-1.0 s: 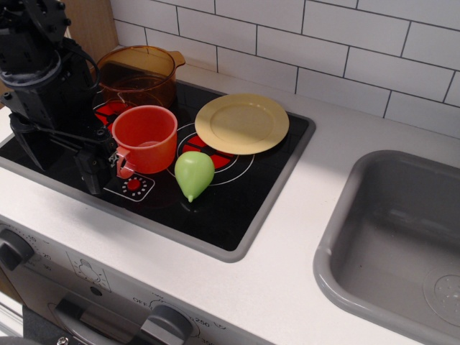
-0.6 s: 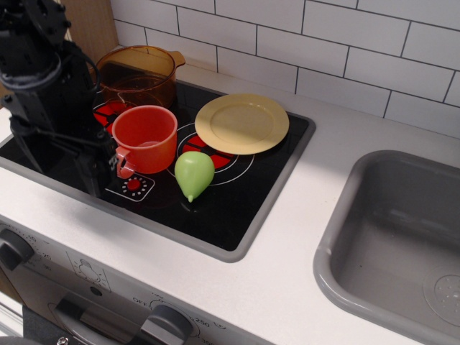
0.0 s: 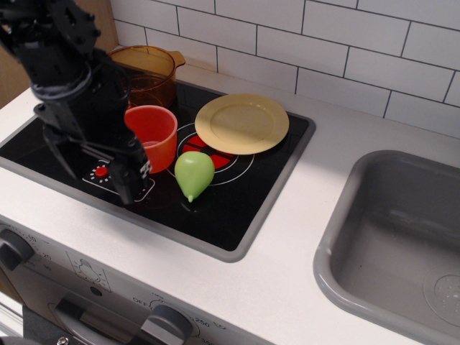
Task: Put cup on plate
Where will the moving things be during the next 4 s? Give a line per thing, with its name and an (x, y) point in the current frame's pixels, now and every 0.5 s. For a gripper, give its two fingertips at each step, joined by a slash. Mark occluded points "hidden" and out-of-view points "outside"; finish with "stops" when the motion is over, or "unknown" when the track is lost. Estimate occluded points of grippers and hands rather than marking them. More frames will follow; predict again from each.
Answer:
red cup: (144, 141) (144, 141) (144, 141) (149, 116) (154, 91) (202, 89) (231, 96) (230, 103) (230, 103)
black robot gripper: (74, 179)/(127, 203) (83, 165)/(137, 189) (102, 173)/(129, 185) (109, 150)/(131, 159) (115, 127)/(134, 133) (165, 124)/(185, 129) (197, 131)/(217, 136) (196, 125)/(228, 132) (184, 123)/(242, 135)

